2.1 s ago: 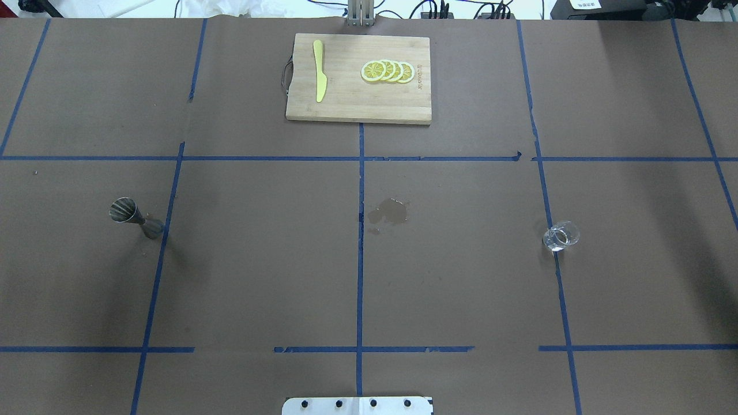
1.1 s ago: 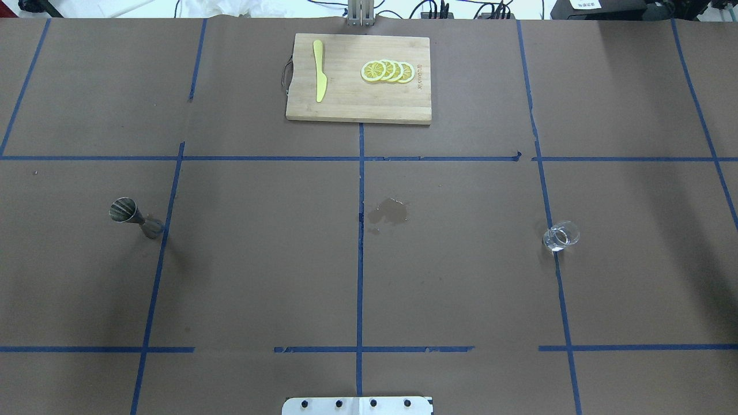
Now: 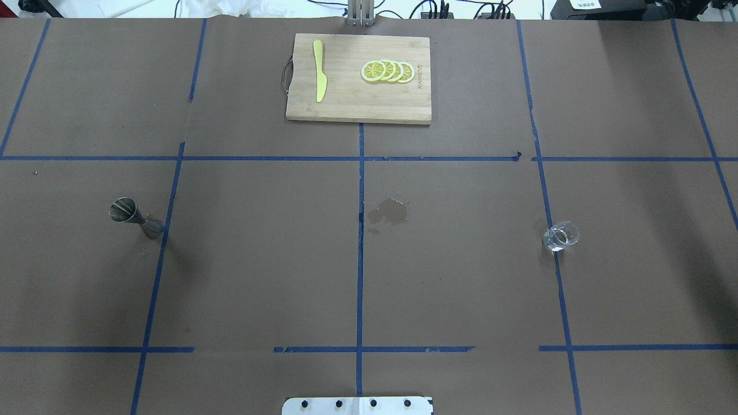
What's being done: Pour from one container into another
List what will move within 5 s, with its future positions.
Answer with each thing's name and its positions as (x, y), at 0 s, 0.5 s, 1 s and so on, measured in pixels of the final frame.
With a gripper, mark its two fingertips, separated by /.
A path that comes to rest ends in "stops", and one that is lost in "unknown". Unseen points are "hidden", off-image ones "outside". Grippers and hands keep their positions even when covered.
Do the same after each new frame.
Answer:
robot's left gripper: outside outside outside outside/(14, 188) (39, 217)/(78, 219) (70, 236)/(110, 238) (87, 235)/(132, 239) (114, 235)/(158, 240) (114, 232)/(158, 236) (122, 229)/(165, 232) (112, 225)/(155, 226)

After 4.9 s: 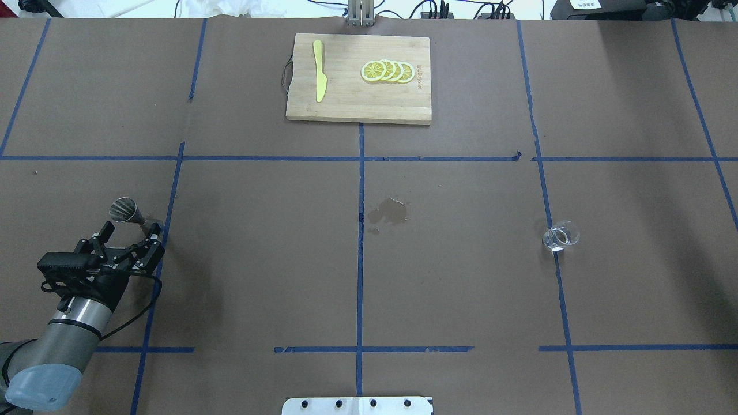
steel jigger: (136, 218) (136, 218) (136, 218) (136, 218) (136, 218) (135, 214) (140, 203) (165, 201) (193, 196) (230, 193) (242, 192)
robot's left gripper: (114, 225)/(157, 226) (109, 225)/(152, 226) (111, 223)/(154, 224) (120, 219)/(163, 220) (131, 213)/(154, 213) (141, 209)/(151, 210) (147, 196)/(157, 197) (173, 194)/(183, 195) (202, 187)/(212, 189) (240, 184)/(250, 186) (250, 182)/(261, 185)
robot's right gripper: outside outside outside outside outside outside outside outside outside (693, 153)/(731, 148) (626, 171)/(665, 174)

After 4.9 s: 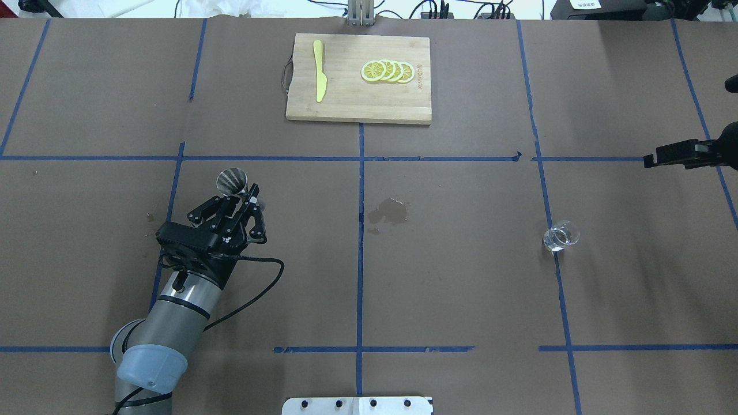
robot's right gripper: (644, 162)/(682, 163) (588, 193)/(629, 198) (537, 230)/(580, 232) (540, 248)/(586, 246) (546, 246)/(592, 244) (543, 250)/(587, 248) (540, 253)/(583, 251) (543, 250)/(587, 247) (543, 241)/(587, 238) (543, 235)/(586, 233) (540, 232)/(583, 231)

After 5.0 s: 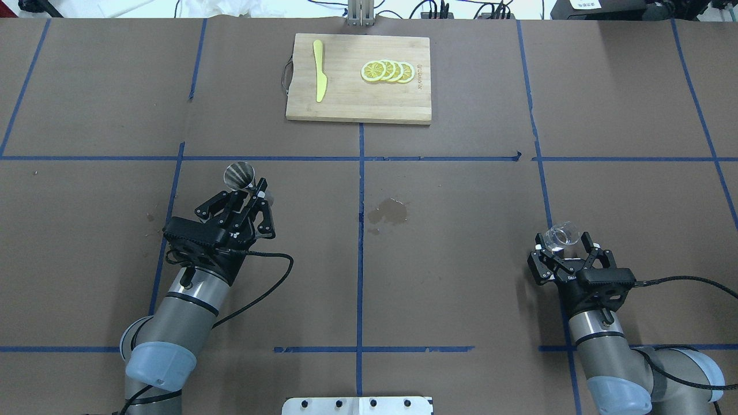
steel jigger: (247, 186) (247, 186) (247, 186) (247, 186) (246, 185) (247, 187) (256, 189) (282, 191) (311, 194) (327, 199) (338, 204)
clear glass measuring cup: (560, 236) (560, 236) (561, 236) (562, 237) (558, 235) (542, 225) (523, 218) (497, 220) (468, 228) (437, 236) (413, 228)
robot's left gripper: (254, 177)/(265, 180) (254, 177)/(265, 180) (254, 177)/(264, 179) (254, 177)/(264, 179) (254, 176)/(264, 179) (254, 176)/(264, 178) (259, 181)/(269, 184) (282, 187)/(292, 192) (317, 188)/(326, 195) (343, 195)/(350, 203) (348, 202)/(356, 210)
robot's right gripper: (540, 232)/(583, 231) (539, 231)/(581, 230) (536, 231)/(578, 230) (540, 232)/(576, 231) (544, 228)/(567, 227) (522, 217)/(545, 215) (510, 209)/(535, 206) (482, 206)/(508, 201) (451, 223)/(478, 215) (417, 235)/(446, 225) (396, 225)/(426, 212)

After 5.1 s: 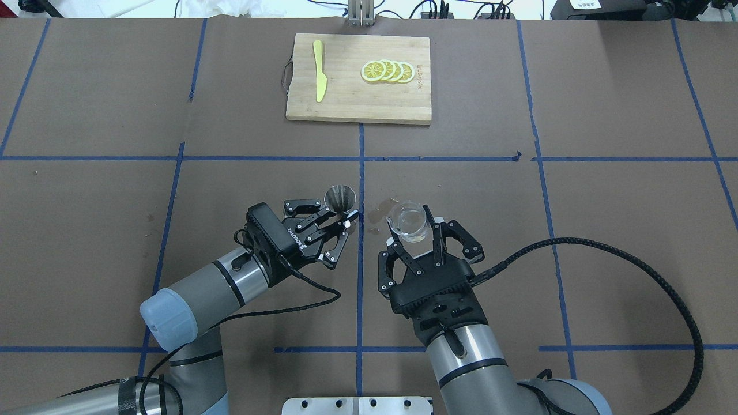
steel jigger: (340, 205) (358, 207) (365, 207) (372, 207) (379, 206) (381, 205) (385, 206) stops
clear glass measuring cup: (408, 222) (401, 199) (402, 189) (405, 185) (409, 184) stops
robot's left gripper: (352, 203)/(359, 211) (370, 206)/(377, 215) (376, 207)/(383, 215) (380, 206)/(387, 214) (388, 204)/(395, 212) (390, 204)/(397, 212) (394, 205)/(401, 213) stops
robot's right gripper: (393, 218)/(423, 205) (388, 195)/(417, 181) (388, 187)/(416, 171) (397, 185)/(423, 167) (401, 186)/(427, 167) (405, 188)/(430, 168) (404, 188)/(428, 168) (405, 188)/(427, 167) (407, 188)/(428, 166) (411, 188)/(431, 164) (414, 186)/(432, 162)

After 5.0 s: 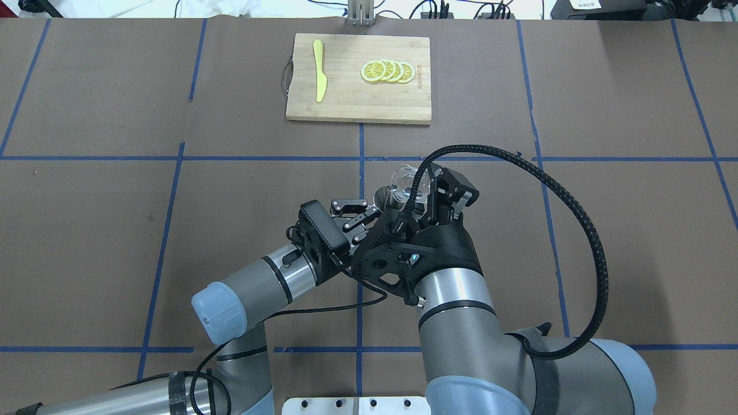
steel jigger: (389, 206) (389, 206) (389, 207) (389, 208) (389, 210) (389, 210) (363, 199) (334, 187) (304, 175) (226, 174) (149, 179)
clear glass measuring cup: (412, 184) (414, 182) (417, 181) (419, 181) (419, 181) (414, 179) (423, 179) (434, 179) (445, 180) (455, 179) (459, 179)
robot's left gripper: (399, 205)/(406, 213) (399, 205)/(406, 214) (398, 205)/(406, 214) (398, 208)/(405, 216) (398, 208)/(406, 217) (399, 208)/(406, 217) (397, 205)/(404, 214) (376, 194)/(383, 201) (317, 167)/(326, 174) (237, 166)/(246, 172) (142, 169)/(151, 172)
robot's right gripper: (414, 186)/(432, 162) (417, 181)/(435, 157) (421, 181)/(438, 155) (424, 180)/(440, 155) (422, 181)/(439, 156) (414, 181)/(435, 158) (409, 179)/(435, 159) (410, 174)/(440, 158) (427, 178)/(458, 166) (438, 177)/(469, 165) (442, 177)/(473, 165)

